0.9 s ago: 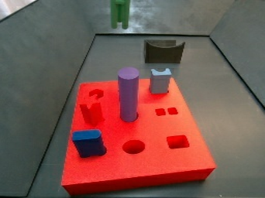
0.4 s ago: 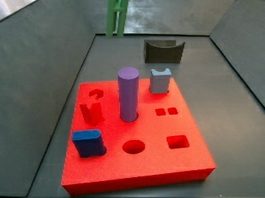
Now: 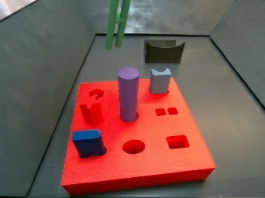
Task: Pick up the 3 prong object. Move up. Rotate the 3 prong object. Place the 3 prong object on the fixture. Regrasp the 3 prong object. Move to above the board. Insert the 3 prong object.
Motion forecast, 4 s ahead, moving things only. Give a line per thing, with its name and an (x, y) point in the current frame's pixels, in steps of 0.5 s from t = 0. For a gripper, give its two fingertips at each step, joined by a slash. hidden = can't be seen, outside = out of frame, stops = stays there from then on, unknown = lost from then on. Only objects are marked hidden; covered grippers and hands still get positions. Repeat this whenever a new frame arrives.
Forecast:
green three-prong object: (120, 12) (127, 31) (130, 40) (131, 45) (131, 52) (131, 55) (131, 57) (131, 66) (129, 74)
gripper: outside (143, 16)/(128, 20) (143, 30)/(132, 36) (142, 34)/(132, 40) (142, 41)/(132, 48) (141, 45)/(131, 52) (141, 46)/(131, 53) (141, 56)/(132, 63) (137, 63)/(128, 70)

